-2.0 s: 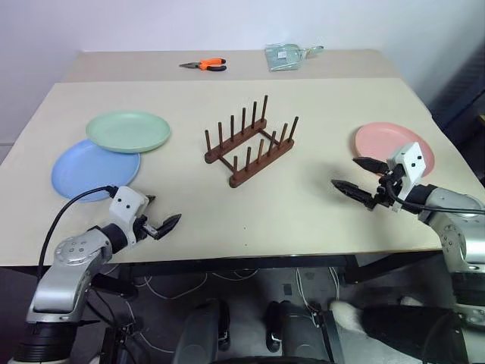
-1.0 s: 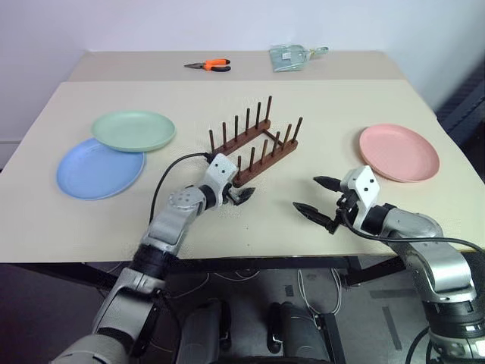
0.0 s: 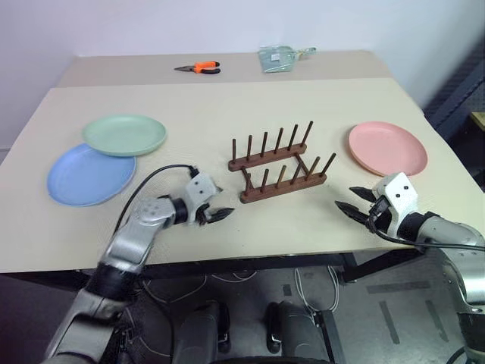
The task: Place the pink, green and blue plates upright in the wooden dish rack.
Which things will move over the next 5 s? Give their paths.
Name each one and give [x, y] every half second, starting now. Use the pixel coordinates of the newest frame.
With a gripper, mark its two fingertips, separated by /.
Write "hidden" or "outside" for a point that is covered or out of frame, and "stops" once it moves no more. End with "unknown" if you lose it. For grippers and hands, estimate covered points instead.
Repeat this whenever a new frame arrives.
wooden dish rack: [279, 165] [287, 162] [281, 149] [278, 148] [278, 148] [285, 148] stops
pink plate: [388, 149] [396, 153] [395, 152] [390, 150] [396, 110] [335, 79] [332, 95] [332, 108] [332, 120] stops
green plate: [125, 135] [133, 132] [131, 133] [127, 135] [127, 135] [134, 131] [134, 131] [135, 130] [135, 130] [177, 108] [226, 100]
blue plate: [92, 173] [101, 168] [99, 170] [93, 172] [93, 172] [101, 168] [101, 168] [101, 167] [101, 166] [97, 167] [97, 168]
left gripper: [234, 209]/[222, 190] [265, 206]/[252, 191] [247, 183]/[236, 177] [248, 199]/[241, 191] [247, 200]/[239, 192] [246, 196]/[239, 189] [212, 180]/[204, 178] [169, 159]/[160, 163] [126, 139]/[116, 149] [145, 115]/[142, 120] [197, 104]/[194, 108]
right gripper: [334, 202]/[349, 188] [318, 191]/[324, 188] [324, 180]/[338, 169] [370, 168]/[377, 163] [374, 132]/[380, 127] [339, 77]/[346, 75] [317, 101]/[326, 85] [291, 125]/[305, 94] [266, 149]/[284, 102] [241, 170]/[255, 128] [220, 168]/[223, 139]

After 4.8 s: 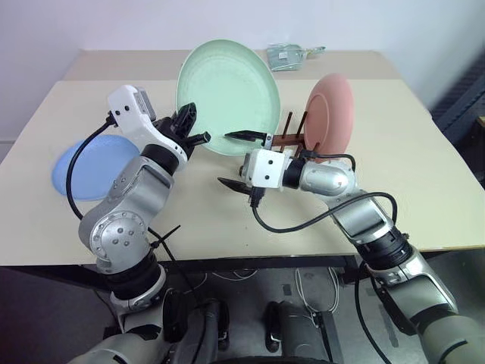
green plate: [228, 97] [222, 105] [259, 92] [284, 89] [288, 110] [290, 119] [295, 120] [292, 119] stops
blue plate: [97, 168] [97, 168] [92, 169] [89, 170] [89, 170] [91, 169] [123, 127] [186, 85] [215, 65] [216, 30] [235, 67]
left gripper: [193, 103]/[190, 106] [204, 106]/[201, 110] [202, 143]/[185, 140] [197, 162]/[169, 156] [175, 147]/[141, 147] [52, 164]/[49, 184] [84, 139]/[82, 149] [142, 102]/[140, 106] [162, 74]/[146, 88] [136, 111]/[104, 116] [167, 153]/[139, 150]
right gripper: [217, 179]/[224, 135] [224, 151]/[222, 144] [257, 106]/[259, 103] [277, 79]/[286, 76] [278, 82]/[302, 68] [277, 57]/[318, 10] [237, 140]/[258, 93] [211, 154]/[219, 111] [209, 133]/[209, 113] [206, 78]/[214, 72] [228, 76]/[237, 73]

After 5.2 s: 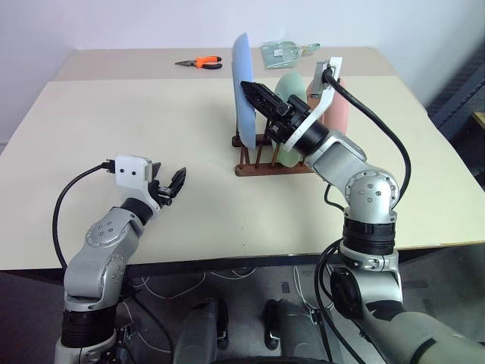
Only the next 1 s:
blue plate: [244, 91] [252, 118] [258, 121]
left gripper: [185, 168]/[161, 162] [189, 169]/[164, 165] [202, 176]/[178, 169]
right gripper: [240, 83]/[248, 81] [236, 92]/[260, 84] [321, 121]/[346, 93]

